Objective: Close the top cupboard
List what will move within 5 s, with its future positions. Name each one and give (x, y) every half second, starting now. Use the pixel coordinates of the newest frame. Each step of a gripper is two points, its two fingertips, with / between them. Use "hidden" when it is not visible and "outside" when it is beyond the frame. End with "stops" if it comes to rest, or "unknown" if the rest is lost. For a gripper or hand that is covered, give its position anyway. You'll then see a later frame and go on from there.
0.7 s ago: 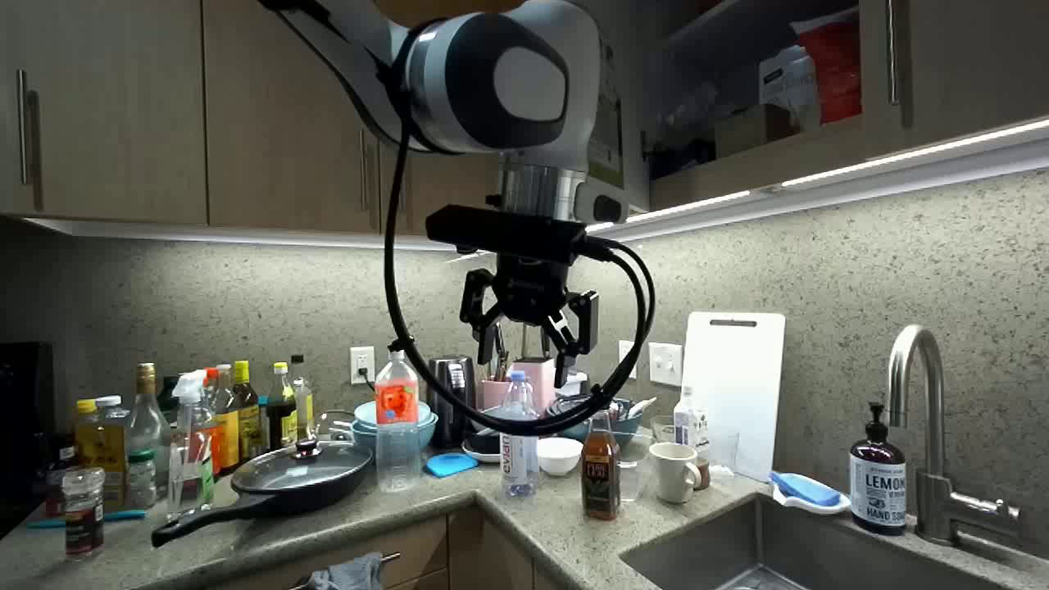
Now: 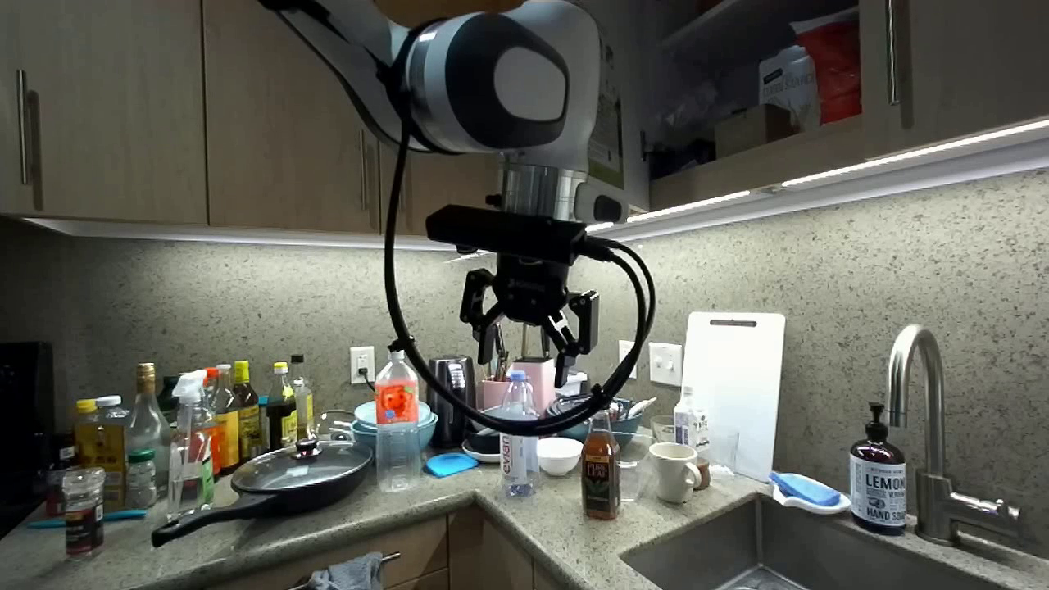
wooden cupboard door: (592, 95) (592, 95) (592, 95) (592, 95) (592, 95) (592, 95) (592, 95) (592, 95) (595, 95) (612, 93) (667, 90)
gripper: (556, 385)/(488, 364) (513, 388)/(447, 372) (423, 389)/(357, 385) (451, 350)/(392, 350) (474, 276)/(424, 276) (478, 220)/(430, 221) (483, 210)/(436, 210) (511, 164)/(466, 165) (524, 165)/(479, 165) (564, 149)/(518, 147) (678, 86)/(626, 82)

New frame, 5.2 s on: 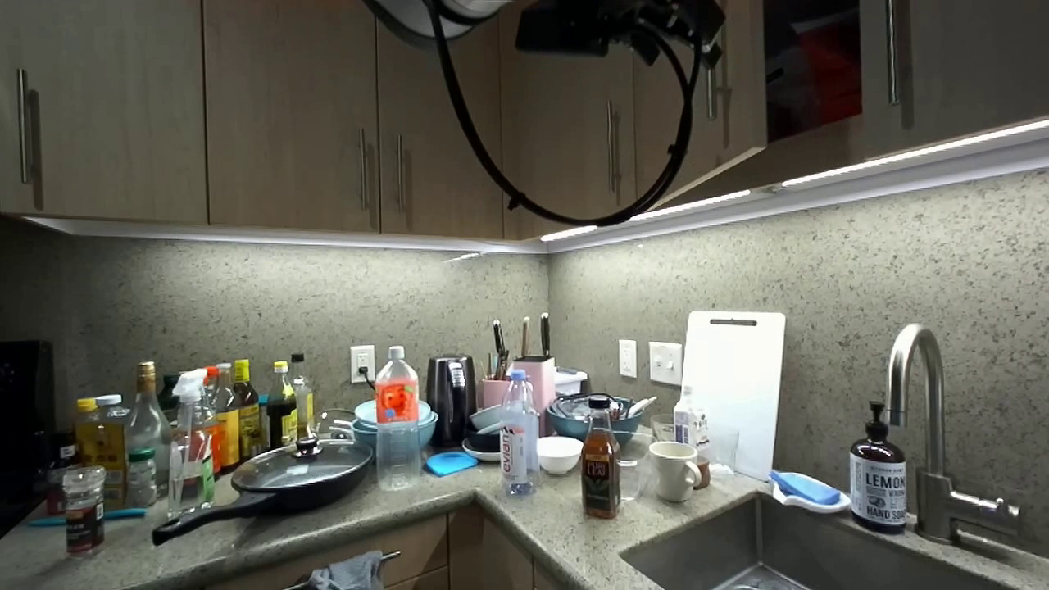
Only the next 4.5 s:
wooden cupboard door: (698, 88) (718, 90) (728, 91) (737, 91) stops
gripper: (712, 63)/(657, 59) (707, 66)/(653, 62) (707, 66)/(653, 62) (707, 66)/(653, 62) (707, 66)/(653, 62) (707, 66)/(653, 62) (601, 157)/(560, 148) (565, 196)/(528, 186) stops

